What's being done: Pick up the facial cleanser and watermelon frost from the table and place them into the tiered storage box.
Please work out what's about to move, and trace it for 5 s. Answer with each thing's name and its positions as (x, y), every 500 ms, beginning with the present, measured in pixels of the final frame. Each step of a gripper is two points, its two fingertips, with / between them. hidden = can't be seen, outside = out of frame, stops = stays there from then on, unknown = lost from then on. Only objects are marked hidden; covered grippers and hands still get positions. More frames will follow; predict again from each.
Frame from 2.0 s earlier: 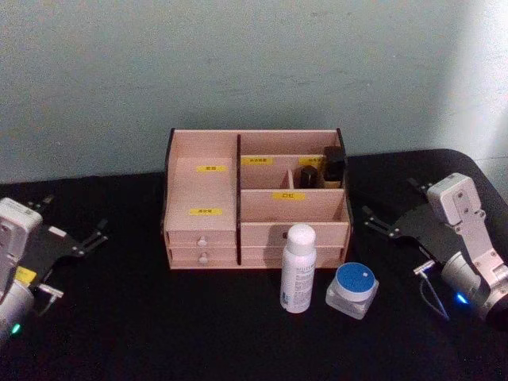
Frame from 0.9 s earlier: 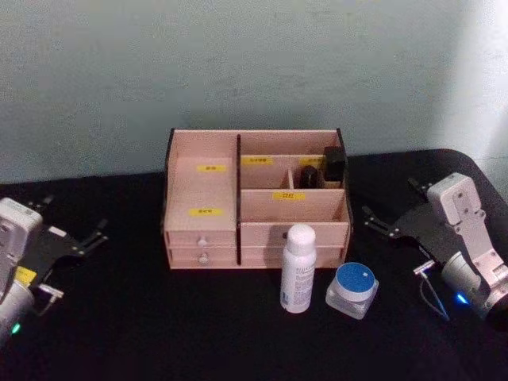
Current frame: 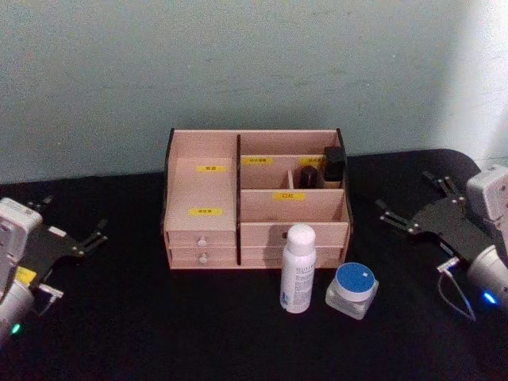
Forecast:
robot's right gripper: (381, 204)/(424, 176) (379, 235)/(417, 197) (348, 286)/(376, 239) (318, 298)/(343, 251) (303, 290)/(328, 247) (292, 283)/(317, 242) (286, 278)/(311, 240) (284, 277)/(309, 240) (284, 274)/(310, 239) (284, 274)/(310, 239) (286, 270)/(306, 242)

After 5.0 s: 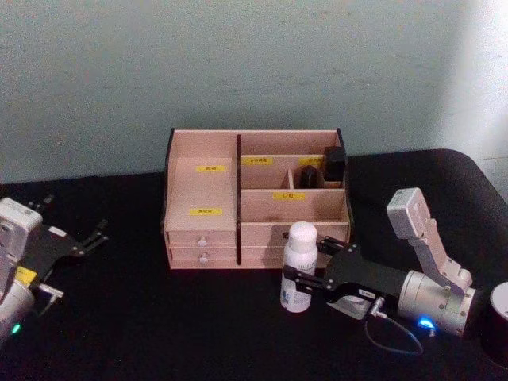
white spray bottle: (299, 267) (300, 265) (300, 261) (299, 236) (291, 182) (284, 161) (278, 141) (276, 145) (275, 155) (274, 165) (274, 166)
robot's right gripper: (286, 270)/(306, 242) (289, 266)/(304, 245) (289, 265)/(304, 243) (290, 239)/(305, 217) (277, 174)/(296, 153) (265, 145)/(284, 126) (263, 135)/(283, 119) (263, 144)/(283, 128) (262, 155)/(281, 139) (261, 165)/(280, 150) (261, 167)/(280, 151)

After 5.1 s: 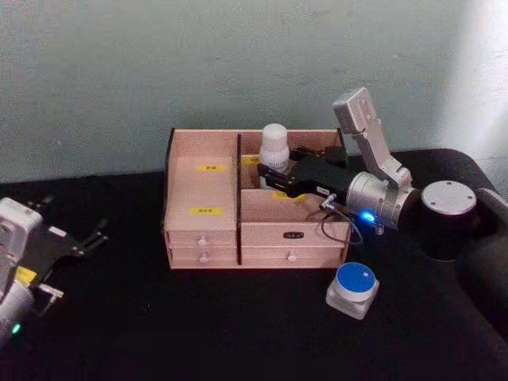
robot's right gripper: (262, 166)/(280, 151) (258, 169)/(283, 148) (256, 172)/(287, 146) (267, 154)/(299, 128) (300, 172)/(331, 141) (323, 225)/(350, 188) (342, 268)/(367, 228) (351, 288)/(375, 250) (348, 293)/(372, 256) (346, 296)/(370, 261) (344, 298)/(368, 263)

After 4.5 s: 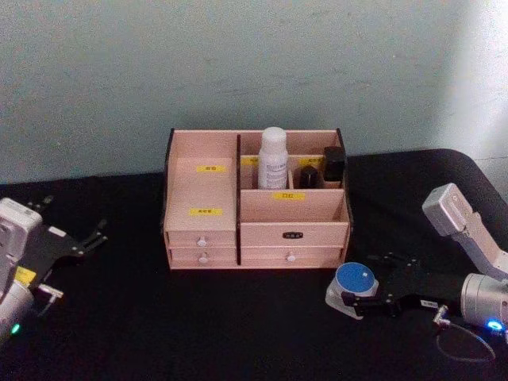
clear jar with blue lid: (352, 291) (352, 291) (351, 291) (350, 291) (348, 291) (338, 287) (327, 283) (298, 261) (263, 235) (233, 211) (219, 201)
robot's right gripper: (346, 296)/(370, 261) (344, 298)/(368, 263) (344, 300)/(368, 265) (344, 298)/(367, 266) (346, 294)/(364, 269) (346, 293)/(363, 268) (334, 289)/(349, 262) (291, 269)/(304, 239) (256, 237)/(271, 208) (227, 212)/(243, 186) (207, 197)/(225, 173)

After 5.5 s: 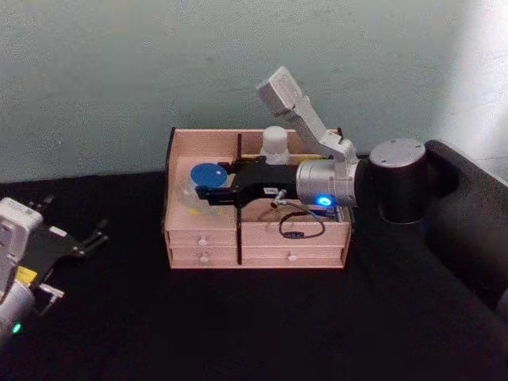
robot's right gripper: (200, 190)/(218, 168) (201, 188)/(220, 167) (201, 188)/(220, 167) (201, 189)/(221, 167) (198, 193)/(225, 163) (201, 184)/(229, 154) (232, 206)/(257, 171) (313, 197)/(343, 165) (393, 157)/(441, 141) (398, 186)/(447, 173) (397, 191)/(445, 177)

